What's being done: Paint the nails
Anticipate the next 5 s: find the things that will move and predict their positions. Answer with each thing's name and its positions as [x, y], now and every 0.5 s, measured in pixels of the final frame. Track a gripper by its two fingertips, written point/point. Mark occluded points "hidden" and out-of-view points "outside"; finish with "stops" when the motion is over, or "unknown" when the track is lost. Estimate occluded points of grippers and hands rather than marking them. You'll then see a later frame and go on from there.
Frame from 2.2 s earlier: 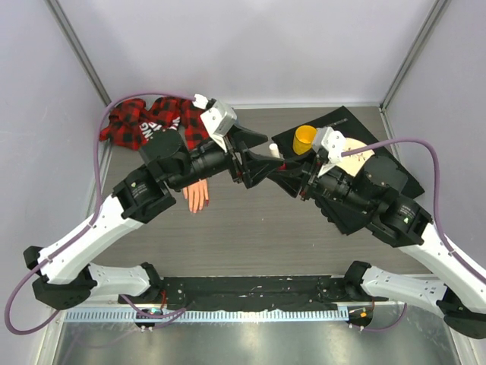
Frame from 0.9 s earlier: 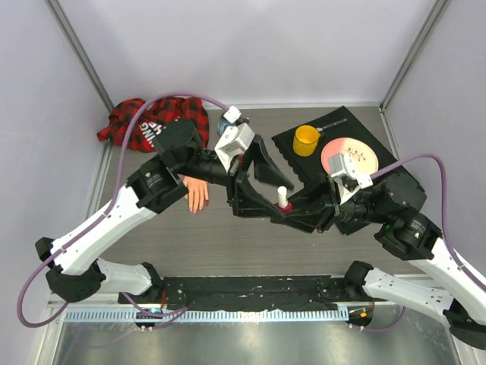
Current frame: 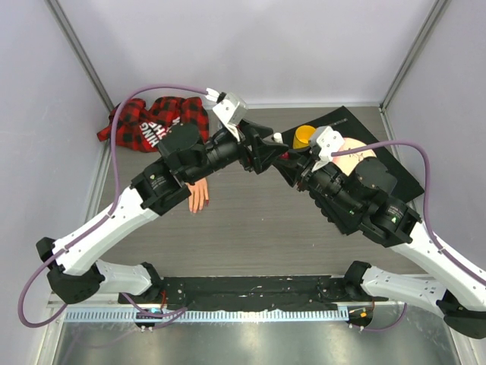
red nail polish bottle with white cap: [281, 148] [283, 175] [279, 187] [276, 155] [277, 151] [278, 157] [274, 194] [278, 164] [276, 155] [280, 183] [278, 184]
robot's left gripper: [273, 130]/[287, 144] [291, 175]/[290, 178] [279, 165]/[277, 196] [251, 127]/[266, 152] [272, 129]/[283, 143] [287, 152]/[288, 154] [282, 192]/[274, 203] [255, 143]/[258, 167] [280, 148]/[286, 158] [292, 181]/[291, 185] [286, 184]/[277, 214]
robot's right gripper: [271, 157]/[277, 151] [269, 187]/[272, 179] [267, 199]/[269, 191] [267, 166]/[272, 160] [268, 163]/[273, 157] [270, 166]/[274, 160] [265, 212]/[264, 203] [269, 174]/[272, 167] [267, 167]/[272, 161] [267, 194]/[269, 185] [267, 200]/[268, 191]

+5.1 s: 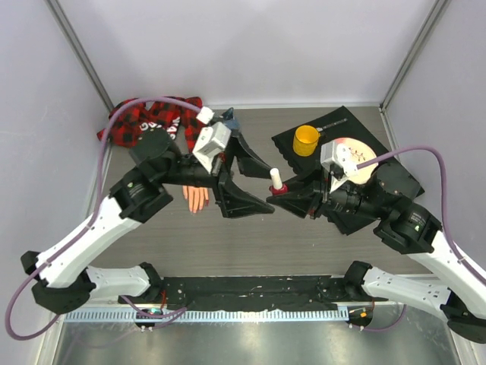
red nail polish bottle with white cap: [277, 183] [279, 166] [279, 166] [279, 204] [276, 179] [282, 160] [283, 158] [280, 177] [276, 207] [279, 187] [278, 180]
robot's left gripper: [280, 178]/[275, 209] [270, 146]/[280, 166] [284, 157]/[287, 163] [287, 205]/[283, 209] [272, 166]/[268, 197] [259, 140]/[270, 159] [278, 142]/[288, 160] [292, 159]/[293, 161] [289, 207]/[280, 219] [258, 156]/[257, 196] [279, 155]/[286, 175]
robot's right gripper: [268, 195]/[270, 187] [269, 178]/[272, 170] [270, 177]/[274, 169] [268, 220]/[266, 210] [266, 192]/[268, 184] [272, 172]/[276, 165] [272, 170]/[276, 163] [272, 173]/[276, 166] [265, 226]/[262, 217] [268, 199]/[269, 190] [269, 192]/[271, 184]

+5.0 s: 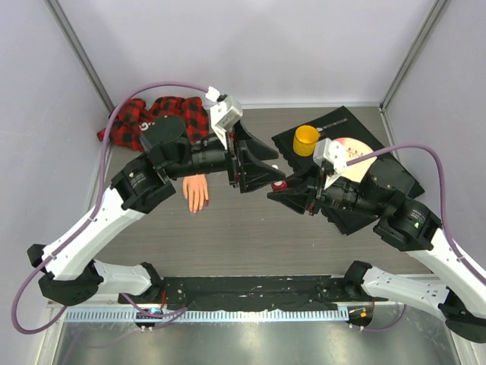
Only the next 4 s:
red nail polish bottle with white cap: [278, 180] [277, 179] [273, 178] [260, 175] [275, 198] hidden hidden hidden [283, 202]
robot's left gripper: [279, 156]/[285, 175] [279, 163]/[283, 176] [280, 168]/[281, 170] [264, 163]/[266, 165] [278, 189]/[280, 191] [285, 194]/[287, 195] [286, 194]/[288, 196] [275, 189]/[290, 200] [254, 163]/[274, 175]
robot's right gripper: [269, 192]/[271, 184] [268, 191]/[271, 183] [269, 188]/[272, 180] [312, 183]/[330, 173] [359, 182]/[376, 181] [360, 183]/[377, 182] [359, 183]/[376, 182] [341, 182]/[358, 180] [326, 182]/[353, 181]

